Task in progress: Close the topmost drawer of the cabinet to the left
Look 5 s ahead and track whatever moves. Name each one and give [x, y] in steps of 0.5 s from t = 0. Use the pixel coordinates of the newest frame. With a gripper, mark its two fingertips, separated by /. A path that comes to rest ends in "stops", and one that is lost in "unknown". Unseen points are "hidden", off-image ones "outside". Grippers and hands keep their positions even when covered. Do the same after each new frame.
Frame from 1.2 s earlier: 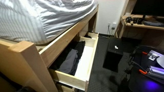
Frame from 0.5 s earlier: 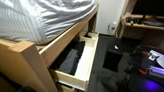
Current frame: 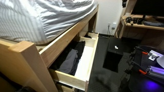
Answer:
wooden drawer with clothes: [74, 62] [74, 62] [74, 62] [74, 62] [74, 62] [74, 62] [74, 62] [73, 61] [71, 61] [70, 60] [69, 60]
gripper: [123, 5]/[124, 7] [117, 4]/[118, 5] [114, 13]/[116, 14] [111, 27]/[112, 29] [108, 30]/[108, 32] [104, 36]/[101, 38] [104, 37]/[100, 40] [106, 45]/[101, 48] [103, 46]/[97, 48] [102, 46]/[96, 47] [101, 46]/[95, 45]

